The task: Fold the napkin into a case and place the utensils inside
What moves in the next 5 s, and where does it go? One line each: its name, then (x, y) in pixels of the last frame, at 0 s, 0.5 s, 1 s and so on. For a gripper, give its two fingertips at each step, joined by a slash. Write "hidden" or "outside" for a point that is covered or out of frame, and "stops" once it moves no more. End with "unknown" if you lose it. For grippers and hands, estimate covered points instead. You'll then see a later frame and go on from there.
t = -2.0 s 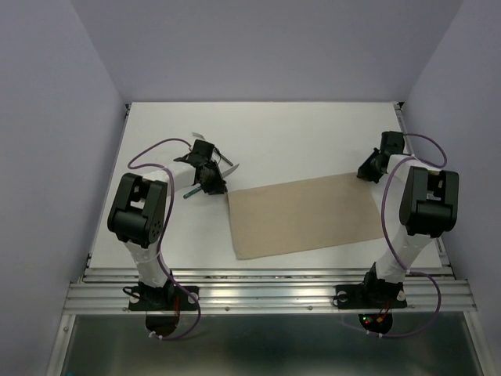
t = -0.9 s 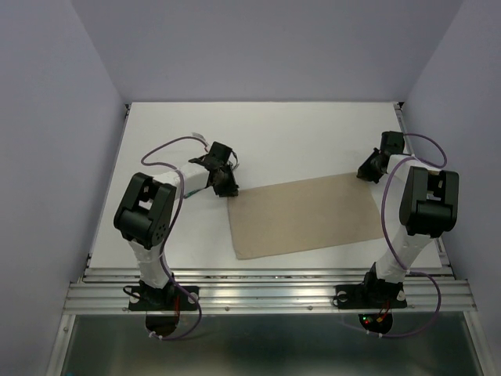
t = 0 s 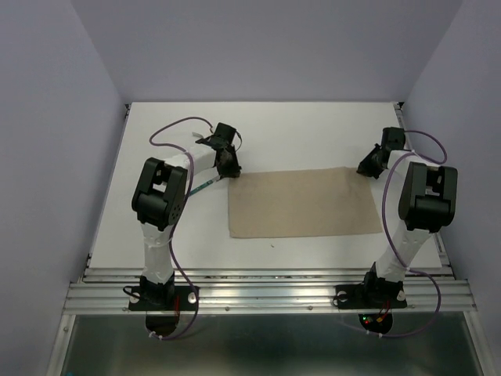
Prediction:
beige cloth napkin: (301, 203) (301, 203) (301, 203) (301, 203) (302, 202) (284, 199) (275, 196) (268, 194) (265, 196) stops
robot's left gripper: (234, 176)/(238, 175) (231, 173)/(235, 172) (219, 179)/(234, 175) (230, 203)/(240, 201) (236, 199)/(236, 199) (217, 192)/(217, 192) (211, 182)/(211, 182) (219, 167)/(219, 167) (246, 167)/(246, 167) (274, 182)/(274, 182) (285, 186)/(285, 186)
robot's right gripper: (360, 171)/(360, 171) (365, 170)/(366, 172) (366, 180)/(374, 186) (366, 181)/(375, 188) (366, 181)/(375, 187) (354, 182)/(362, 188) (336, 198)/(343, 202) (328, 204)/(328, 204) (310, 205)/(311, 206) (300, 199)/(301, 199) (298, 198)/(298, 198)

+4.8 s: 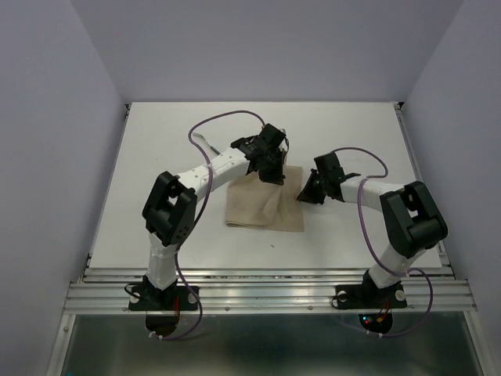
robot's left gripper: (282, 183)/(282, 183) (287, 185)/(287, 185) (266, 169)/(266, 169) (237, 172)/(237, 172) (226, 164)/(226, 164) (225, 167)/(225, 167) (226, 167)/(226, 167) (228, 166)/(228, 166) (231, 167)/(231, 167) (244, 170)/(244, 170) (272, 176)/(272, 176)
robot's right gripper: (298, 198)/(299, 198) (298, 198)/(298, 198) (308, 195)/(309, 196) (282, 180)/(283, 181) (239, 163)/(240, 163) (226, 161)/(227, 162) (234, 162)/(236, 162) (236, 167)/(237, 167) (254, 154)/(255, 155) (307, 200)/(310, 202) (305, 202)/(307, 203)

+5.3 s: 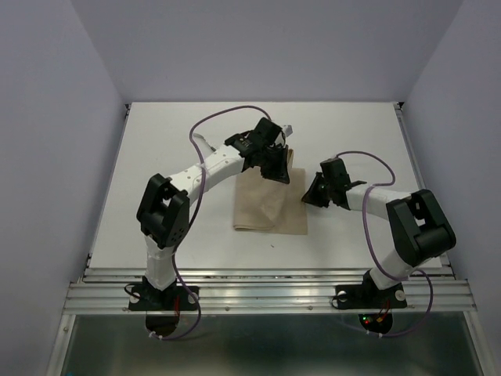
robot's left gripper: (289, 182)/(289, 182) (300, 184)/(300, 184) (303, 182)/(303, 182) (302, 185)/(302, 185) (297, 187)/(306, 183) (286, 175)/(299, 171) (237, 204)/(251, 200) (231, 221)/(244, 217) (233, 225)/(243, 221) (238, 225)/(240, 224) (239, 227)/(241, 226)
robot's right gripper: (303, 199)/(304, 200) (301, 198)/(302, 199) (299, 199)/(299, 199) (298, 199)/(299, 200) (298, 199)/(299, 200) (305, 201)/(307, 203) (321, 211)/(329, 214) (306, 215)/(314, 219) (310, 221)/(310, 221) (306, 218)/(317, 223) (314, 222)/(324, 226)

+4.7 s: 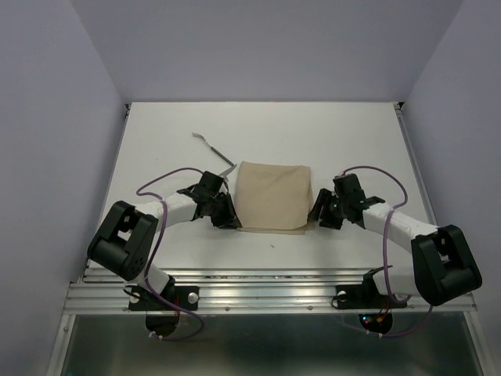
beige cloth napkin: (273, 197) (275, 198) (275, 198) (276, 198) (277, 199) (279, 201) (279, 201) (282, 204) (287, 208) stops
robot's left gripper: (239, 226)/(241, 225) (239, 227)/(241, 226) (239, 227)/(241, 226) (235, 226)/(247, 221) (234, 226)/(247, 221) (234, 226)/(246, 221) (234, 225)/(246, 220) (234, 225)/(246, 220) (233, 222)/(245, 217) (235, 218)/(246, 213) (254, 216)/(254, 216)
robot's right gripper: (308, 219)/(319, 224) (312, 217)/(325, 223) (302, 221)/(311, 225) (310, 223)/(310, 223) (312, 219)/(312, 219) (312, 227)/(317, 228) (310, 225)/(318, 227) (315, 225)/(315, 225) (316, 232)/(316, 232) (316, 232)/(329, 236) (325, 196)/(325, 196)

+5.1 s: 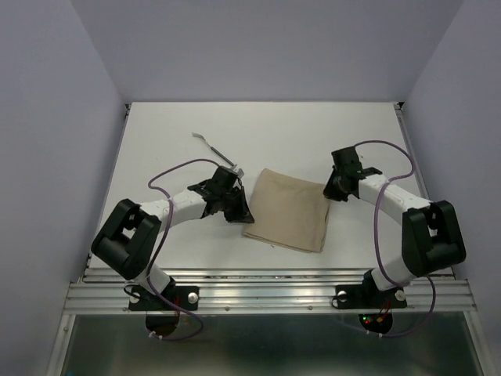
beige cloth napkin: (287, 211) (293, 207) (292, 207) (292, 205) stops
robot's left gripper: (253, 220)/(253, 220) (261, 235)/(261, 235) (265, 173)/(265, 173) (265, 178)/(265, 178) (263, 178)/(263, 178) (256, 167)/(256, 167) (261, 215)/(261, 215) (261, 214)/(261, 214) (261, 213)/(261, 213) stops
robot's right gripper: (326, 196)/(326, 196) (324, 185)/(324, 185) (311, 166)/(311, 166) (317, 175)/(317, 175) (323, 177)/(323, 177) (322, 164)/(325, 165) (330, 217)/(335, 220) (327, 226)/(332, 229) (328, 229)/(329, 229) (327, 224)/(327, 224) (315, 202)/(315, 202)

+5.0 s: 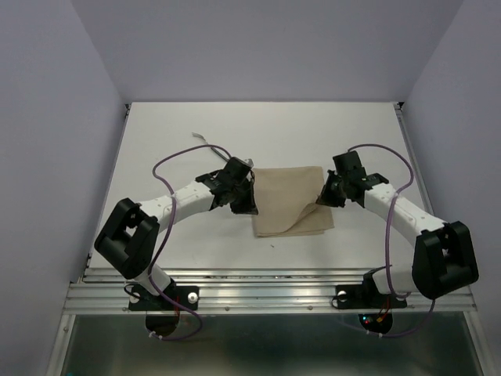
robot's right gripper: (315, 202)/(315, 202) (284, 178)/(284, 178) (277, 175)/(277, 175) (271, 174)/(271, 174) (268, 174)/(268, 174) (263, 178)/(270, 179) (297, 156)/(300, 157) (315, 178)/(315, 178) (313, 174)/(313, 174) (312, 165)/(312, 165) (303, 182)/(303, 182)

